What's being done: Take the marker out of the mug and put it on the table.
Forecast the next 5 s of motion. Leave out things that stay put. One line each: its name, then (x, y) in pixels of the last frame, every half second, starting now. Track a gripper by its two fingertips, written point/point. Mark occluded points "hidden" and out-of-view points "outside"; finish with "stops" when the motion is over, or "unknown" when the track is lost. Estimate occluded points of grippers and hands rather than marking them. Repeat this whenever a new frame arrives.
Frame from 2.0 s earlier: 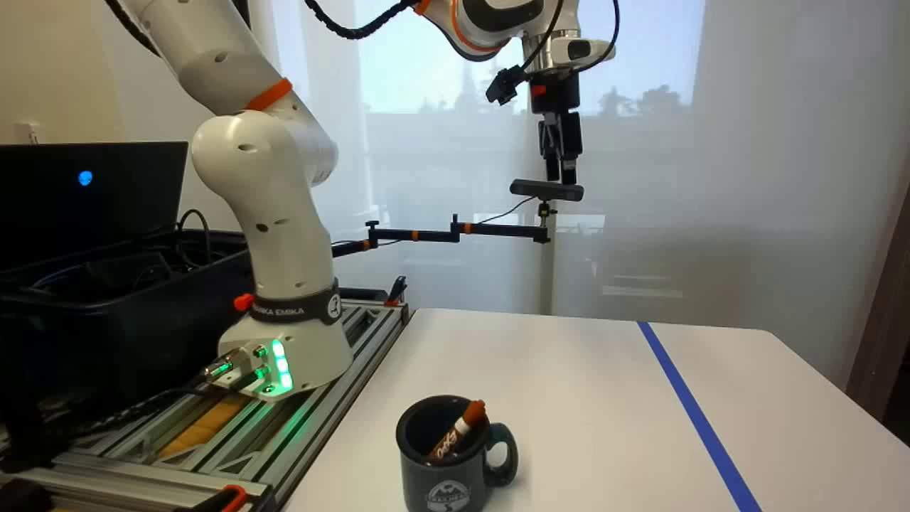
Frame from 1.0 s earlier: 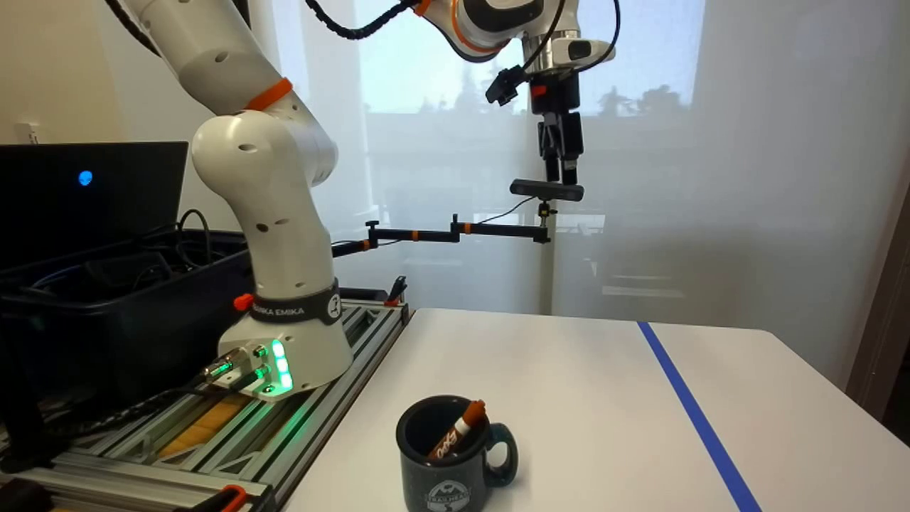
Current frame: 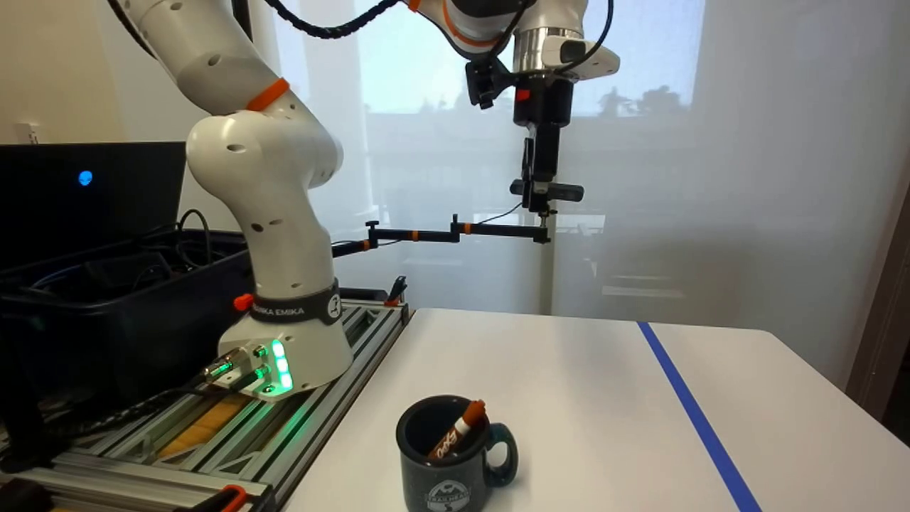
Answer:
gripper: (538, 213)/(529, 209) (554, 243)/(544, 243) (546, 253)/(538, 251) (532, 278)/(531, 270) (537, 320)/(533, 298) (517, 370)/(513, 335) (496, 396)/(496, 355) (475, 417)/(480, 372) (465, 422)/(470, 392) (464, 422)/(468, 395) (464, 421)/(467, 401)

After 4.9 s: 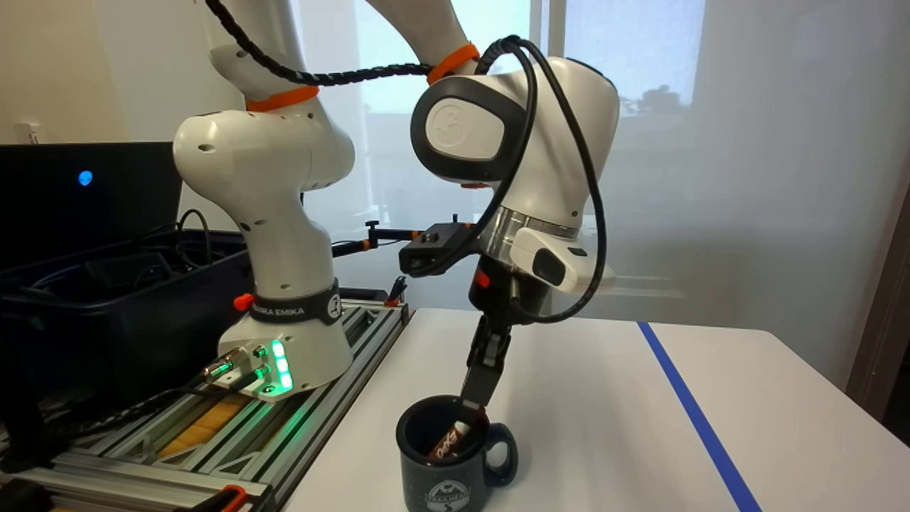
brown Expo marker: (451, 438) (451, 438) (452, 437) (450, 437) (452, 434) (457, 413) (460, 361) (531, 333) (582, 410) (604, 447) (622, 478)
gripper: (464, 421)/(468, 399) (464, 421)/(468, 402) (466, 416)/(468, 402) (466, 417)/(468, 399) (467, 415)/(468, 405) (482, 395)/(482, 385) (473, 330)/(473, 322) (536, 290)/(534, 285) (592, 361)/(588, 353) (599, 454)/(596, 442) (605, 485)/(602, 471)

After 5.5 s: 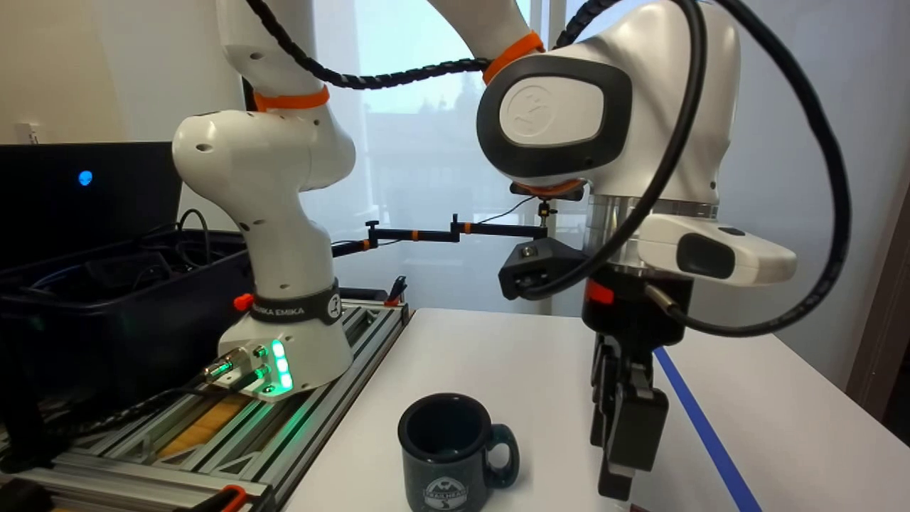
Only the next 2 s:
gripper: (612, 495)/(601, 450) (602, 429)/(589, 380) (530, 328)/(536, 297) (515, 313)/(523, 285) (515, 314)/(523, 285)

